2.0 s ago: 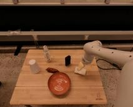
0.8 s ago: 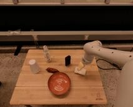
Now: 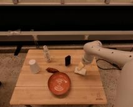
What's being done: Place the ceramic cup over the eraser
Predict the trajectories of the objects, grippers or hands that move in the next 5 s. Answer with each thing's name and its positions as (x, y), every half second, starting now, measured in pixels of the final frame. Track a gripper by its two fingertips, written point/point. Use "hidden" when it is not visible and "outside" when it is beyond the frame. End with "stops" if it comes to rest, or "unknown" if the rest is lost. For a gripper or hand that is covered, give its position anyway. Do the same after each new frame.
robot's right gripper: (78, 70)/(88, 64) (75, 67)/(82, 59) (71, 65)/(76, 54) (68, 63)/(72, 53) (66, 64)/(69, 53) (65, 65)/(68, 54) (65, 65)/(67, 54) (62, 67)/(63, 55) (55, 72)/(55, 59) (46, 70)/(47, 58) (41, 71)/(42, 59)

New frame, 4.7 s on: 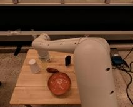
white ceramic cup: (34, 66) (34, 66) (34, 66) (34, 66) (34, 66) (35, 67) (43, 65) (53, 57) (60, 50) (66, 48) (67, 51)
robot's right gripper: (44, 70)/(44, 57) (39, 71)/(39, 59) (35, 70)/(35, 58) (32, 71)/(33, 58) (32, 71)/(32, 60) (33, 67)/(33, 63) (39, 63)/(39, 62) (52, 54)/(52, 53) (59, 44)/(59, 44) (66, 45)/(67, 44) (68, 48)/(68, 48)

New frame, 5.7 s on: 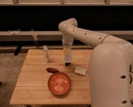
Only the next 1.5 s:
white ceramic cup: (68, 56) (67, 59) (66, 61) (66, 61)
robot's right gripper: (67, 52)/(67, 52) (66, 57)/(67, 55) (63, 62)/(67, 53) (63, 62)/(67, 52)

